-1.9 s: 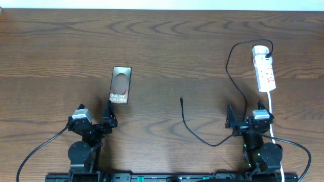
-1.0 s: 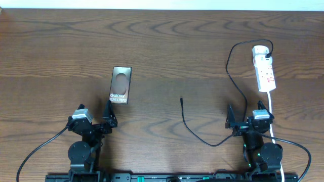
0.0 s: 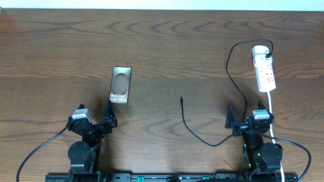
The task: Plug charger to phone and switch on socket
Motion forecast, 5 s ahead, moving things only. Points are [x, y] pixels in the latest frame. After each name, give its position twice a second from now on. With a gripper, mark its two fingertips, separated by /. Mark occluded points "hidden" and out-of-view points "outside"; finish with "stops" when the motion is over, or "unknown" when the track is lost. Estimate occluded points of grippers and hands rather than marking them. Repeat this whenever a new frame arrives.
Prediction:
robot's left gripper: [85, 105]/[109, 102] [85, 105]/[109, 102] [85, 105]/[108, 102] [79, 97]/[104, 94] [84, 60]/[110, 57] [90, 61]/[115, 58] [92, 65]/[118, 64] [96, 67]/[120, 66] [102, 79]/[124, 78] [108, 80]/[130, 80] [108, 78]/[130, 80]

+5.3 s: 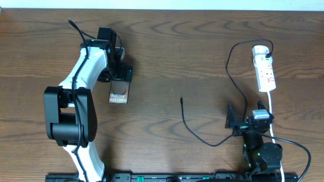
robot's left gripper: [108, 78]/[130, 80] [108, 76]/[130, 77] [109, 79]/[130, 80] [109, 79]/[130, 81] [111, 84]/[132, 86] stops

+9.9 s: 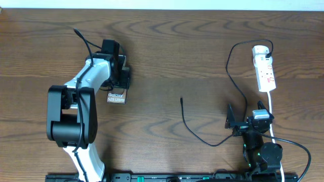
Galaxy S25 Ultra phone: [118, 84] [117, 71] [119, 62] [122, 58] [124, 53] [125, 49] [125, 46] [122, 51] [116, 67] [110, 84] [109, 90]
robot's left gripper: [112, 83]/[127, 85] [107, 68]/[123, 69] [113, 62]/[130, 60] [114, 61]/[124, 49] [119, 62]/[118, 42] [128, 57]/[123, 36] [130, 57]/[124, 36] [122, 54]/[118, 34] [104, 83]/[106, 65] [101, 94]/[107, 77] [103, 98]/[109, 83]

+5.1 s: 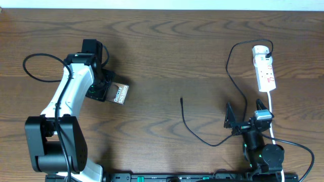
Galaxy S25 Ultra phone: [110, 90] [110, 89] [110, 89] [113, 86] [116, 83] [121, 80] [122, 79] [125, 79] [128, 79] [130, 79] [132, 79]
robot's left gripper: [103, 98]/[109, 83] [103, 96]/[109, 81] [103, 96]/[109, 81] [106, 92]/[112, 77] [111, 90]/[117, 74] [117, 87]/[121, 71] [120, 86]/[123, 70] [122, 86]/[126, 70] [124, 86]/[127, 70] [128, 87]/[131, 70] [129, 87]/[132, 70]
robot's right gripper: [228, 103]/[256, 100] [220, 81]/[246, 73] [189, 75]/[203, 69] [173, 68]/[184, 62] [163, 56]/[174, 59] [156, 61]/[162, 66] [147, 67]/[154, 71] [140, 72]/[148, 75] [131, 80]/[140, 82] stops

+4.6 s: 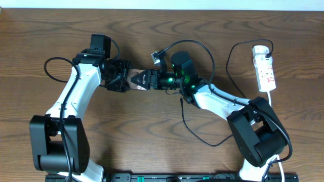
robot's left gripper: [128, 87]/[132, 70] [129, 87]/[132, 70] [130, 87]/[133, 70] [133, 87]/[137, 70] stops
robot's right gripper: [131, 80]/[140, 81] [133, 80]/[142, 81] [135, 79]/[145, 81] [135, 79]/[144, 81] [132, 81]/[142, 82] [133, 80]/[143, 81] [135, 79]/[142, 80] [137, 80]/[141, 80] [138, 80]/[140, 80] stops

